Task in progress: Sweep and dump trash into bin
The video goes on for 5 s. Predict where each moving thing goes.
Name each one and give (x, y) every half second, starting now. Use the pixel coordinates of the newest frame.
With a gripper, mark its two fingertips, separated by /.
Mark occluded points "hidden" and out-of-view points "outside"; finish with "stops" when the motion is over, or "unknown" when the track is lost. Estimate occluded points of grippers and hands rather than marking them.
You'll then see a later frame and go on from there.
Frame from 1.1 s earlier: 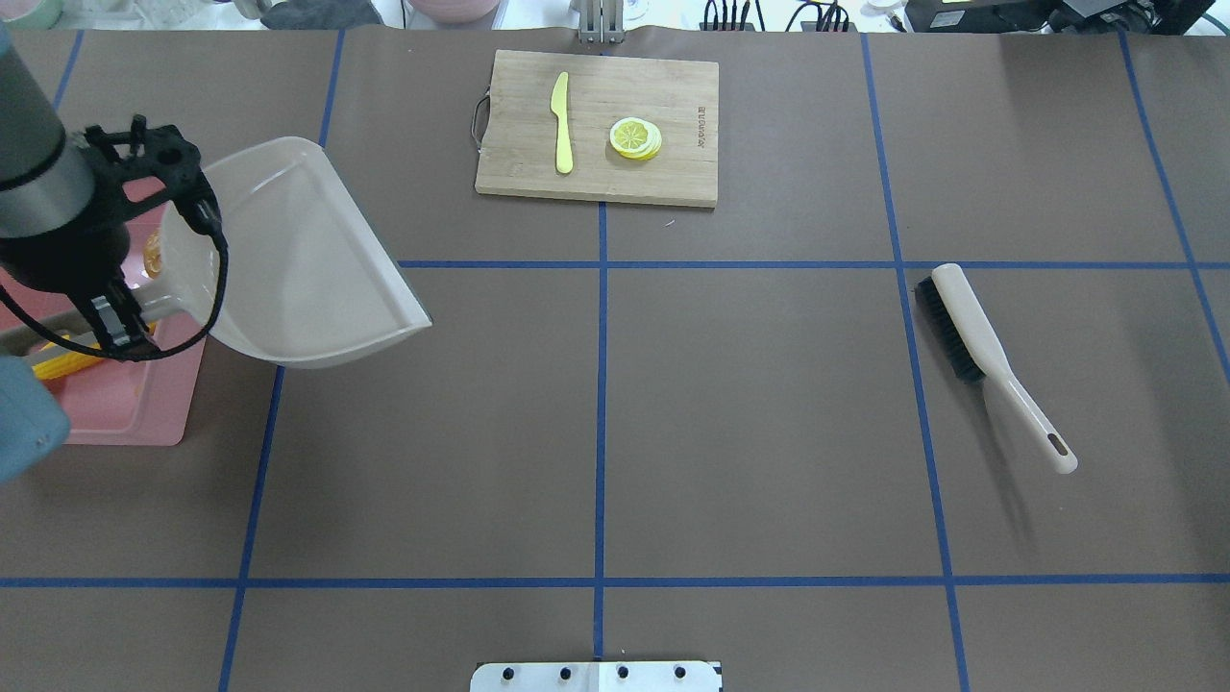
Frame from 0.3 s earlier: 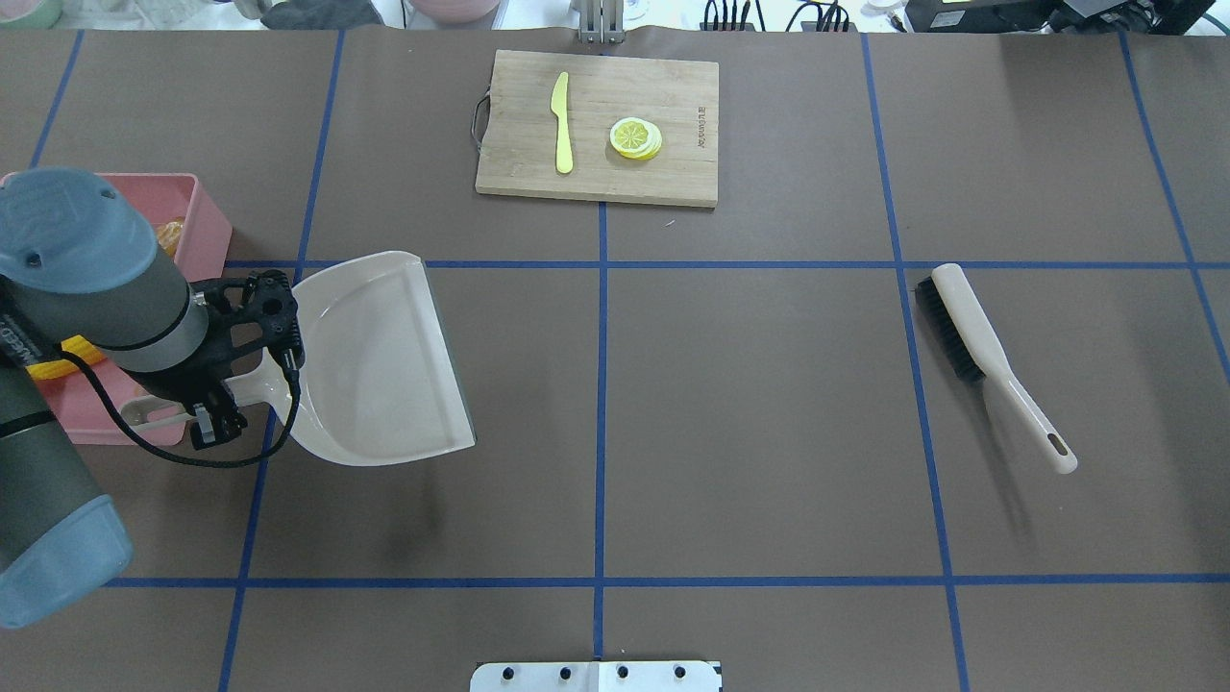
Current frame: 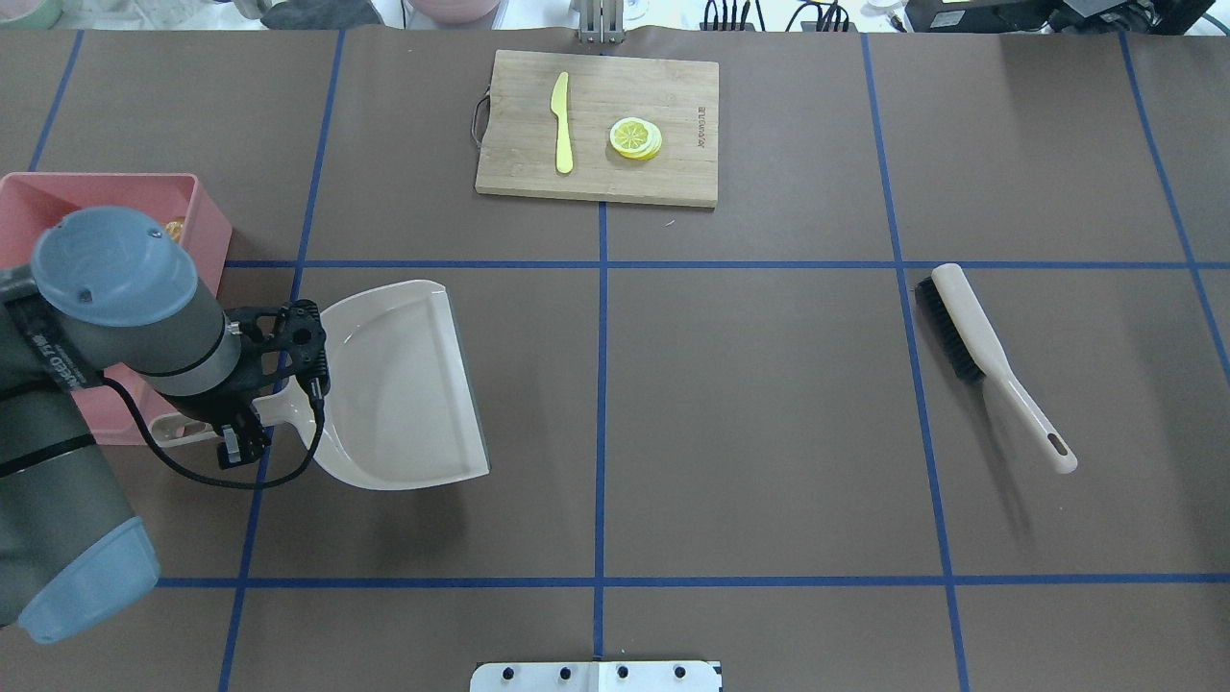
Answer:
white plastic dustpan: (375, 390) (400, 410) (425, 433) (431, 437) (437, 441) stops
robot's left gripper: (262, 420)/(265, 446) (306, 429)/(304, 454) (332, 437)/(329, 461) (343, 444)/(339, 469) (348, 443)/(346, 467) (354, 422)/(348, 480) (350, 405)/(344, 479) (292, 333)/(306, 404) (157, 225)/(203, 285) outside/(29, 192) outside

